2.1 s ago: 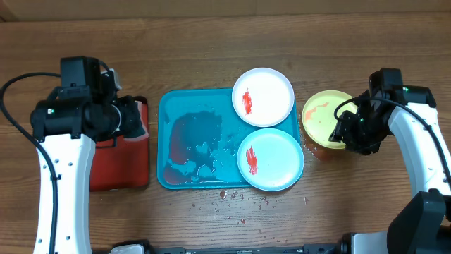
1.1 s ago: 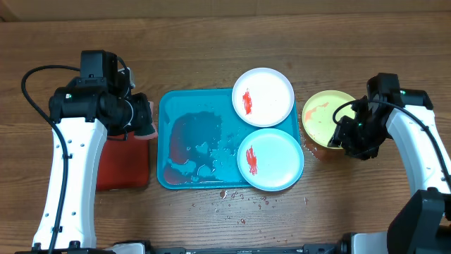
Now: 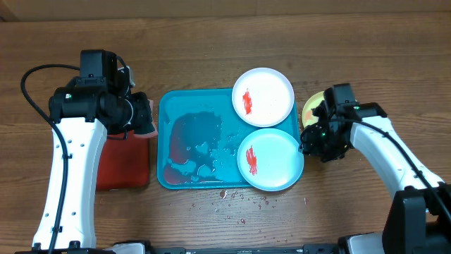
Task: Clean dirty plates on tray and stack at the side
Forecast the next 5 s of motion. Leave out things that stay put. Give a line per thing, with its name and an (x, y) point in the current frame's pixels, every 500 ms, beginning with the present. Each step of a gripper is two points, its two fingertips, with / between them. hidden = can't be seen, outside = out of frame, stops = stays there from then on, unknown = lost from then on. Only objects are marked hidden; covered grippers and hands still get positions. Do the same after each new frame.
light blue plate: (271, 159) (271, 159) (271, 159) (265, 160) (232, 150) (210, 149) (206, 148) (204, 146) (203, 149) (202, 146) (200, 135)
pink and green sponge: (145, 120) (145, 120) (145, 120) (145, 120) (145, 120) (147, 120) (159, 121) (171, 128) (184, 137) (192, 144) (194, 140)
robot's left gripper: (144, 116)/(144, 116) (144, 116)/(144, 116) (144, 116)/(144, 116) (144, 117)/(144, 117) (144, 116)/(144, 116) (146, 116)/(146, 116) (161, 117)/(161, 117) (174, 121)/(175, 121) (189, 135)/(189, 135) (202, 159)/(202, 159) (192, 135)/(192, 135)
robot's right gripper: (301, 151)/(314, 153) (299, 161)/(308, 163) (301, 165)/(306, 165) (304, 169)/(304, 169) (260, 156)/(260, 156) (237, 155)/(243, 156) (235, 150)/(239, 151) (236, 150)/(236, 150) (236, 150)/(236, 150) (236, 151)/(236, 151) (232, 145)/(232, 145)

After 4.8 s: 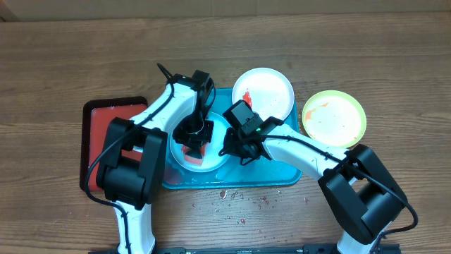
light blue plate: (200, 142) (200, 124) (200, 124) (201, 125) (202, 127) (201, 130) (200, 131) (197, 135) stops
pink and green sponge: (195, 147) (192, 129) (191, 128) (187, 127) (183, 126) (199, 136) (192, 130) (192, 136) (188, 136) (191, 140) (194, 130)
robot's left gripper: (195, 147)/(195, 147) (194, 129)/(194, 129) (194, 126)/(194, 126) (189, 127)/(190, 127) (181, 120)/(182, 120) (193, 124)/(193, 124) (201, 123)/(201, 123) (181, 138)/(181, 138) (190, 124)/(190, 124) (195, 141)/(195, 141) (187, 129)/(187, 129)
robot's right gripper: (234, 148)/(234, 148) (234, 147)/(234, 147) (226, 139)/(232, 140) (227, 127)/(235, 128) (232, 135)/(232, 135) (231, 138)/(231, 138) (231, 138)/(231, 138) stops

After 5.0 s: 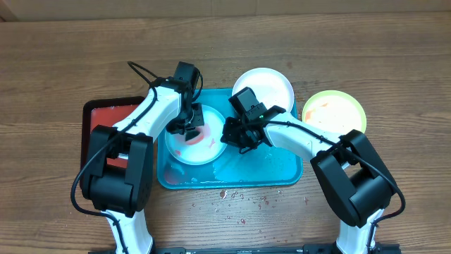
light blue plate: (197, 135) (197, 135) (197, 136) (198, 137) (199, 138) (203, 130) (201, 112) (200, 101) (198, 121) (259, 90) (314, 108)
pink and green sponge: (194, 130) (206, 133) (191, 119) (175, 105) (160, 91) (141, 86) (125, 113) (119, 125) (123, 129) stops
robot's left gripper: (187, 129)/(187, 129) (208, 128)/(208, 128) (176, 145)/(177, 145) (200, 118)/(200, 118) (157, 85)/(157, 85) (144, 78)/(144, 78) (113, 108)/(113, 108) (117, 121)/(117, 121) (120, 124)/(120, 124) stops
robot's right gripper: (228, 140)/(228, 140) (227, 141)/(227, 141) (227, 141)/(227, 141) (227, 140)/(227, 140) (230, 143)/(230, 143) (235, 125)/(235, 125) (233, 111)/(233, 111) (229, 109)/(230, 109) (233, 125)/(233, 125) (300, 100)/(300, 100) (355, 130)/(355, 130)

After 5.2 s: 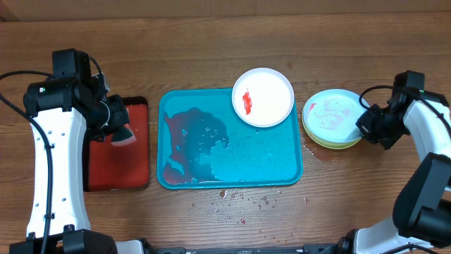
white plate: (263, 97) (263, 97) (263, 97) (263, 97) (247, 121) (240, 132) (235, 138) (229, 139) (213, 141) (206, 141) (206, 142)
pink and green sponge: (123, 129) (123, 129) (123, 129) (123, 129) (123, 129) (127, 127) (143, 122) (169, 124) (182, 131) (189, 139) (195, 148)
robot's left gripper: (120, 125)/(120, 125) (120, 125)/(120, 124) (120, 125)/(121, 124) (120, 124)/(121, 124) (120, 124)/(121, 124) (120, 124)/(120, 124) (143, 115)/(143, 115) (169, 121)/(169, 121) (186, 123)/(187, 123) (180, 136)/(180, 136) (203, 152)/(203, 152)
robot's right gripper: (361, 136)/(361, 136) (344, 117)/(353, 126) (283, 104)/(293, 109) (284, 119)/(289, 122) (269, 142)/(274, 143) (251, 148)/(268, 147) (263, 133)/(272, 132) (260, 137)/(263, 137) (241, 145)/(241, 145) (236, 146)/(236, 146) (237, 146)/(237, 146)

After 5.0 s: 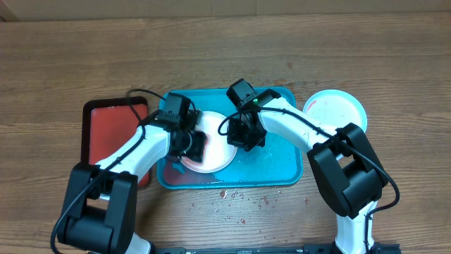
white plate: (206, 142) (208, 132) (206, 139) (197, 148) (191, 150) (207, 138) (206, 131) (202, 136) (211, 128) (224, 117) (226, 108)
pink and green sponge: (195, 148) (201, 136) (189, 143) (198, 150) (192, 143) (209, 151) (191, 134) (203, 132) (177, 126) (142, 119) (122, 120)
teal tray: (230, 138) (230, 138) (230, 144) (227, 146) stops
robot's left gripper: (203, 152)/(203, 152) (197, 132)/(197, 132) (192, 147)/(192, 147) (210, 142)/(210, 142) (174, 143)/(174, 143) (215, 156)/(215, 156) (175, 126)/(175, 126) (205, 124)/(205, 124) (167, 101)/(168, 101) (123, 106)/(123, 106) (119, 114)/(120, 114)
robot's right gripper: (237, 146)/(237, 146) (238, 143)/(238, 143) (236, 148)/(237, 148) (227, 154)/(227, 154) (219, 154)/(219, 154) (238, 137)/(238, 137) (235, 137)/(235, 137) (233, 141)/(233, 141) (231, 147)/(231, 147) (260, 126)/(260, 126) (259, 111)/(259, 111)

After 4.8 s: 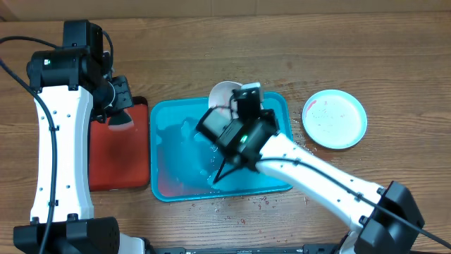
white plate: (231, 111) (219, 104) (222, 111) (232, 116) (232, 125) (237, 119) (271, 115) (325, 116) (334, 119) stops
pink and green sponge: (121, 114) (125, 128) (122, 129) (119, 143) (123, 144) stops
robot's left gripper: (118, 109)/(119, 109) (124, 124)/(124, 124) (121, 125)/(121, 125) (111, 138)/(111, 138) (106, 152)/(130, 141) (92, 144)/(126, 130) (112, 110)/(149, 99) (120, 110)/(157, 100) (103, 113)/(143, 103) (80, 113)/(123, 100) (80, 113)/(123, 100)
robot's right gripper: (267, 114)/(267, 114) (251, 111)/(251, 111) (252, 116)/(252, 116) (272, 124)/(272, 124) (263, 130)/(263, 130) (268, 124)/(268, 124) (321, 106)/(321, 106) (379, 129)/(379, 129) (352, 133)/(361, 141) (330, 109)/(362, 123) (346, 146)/(385, 147)

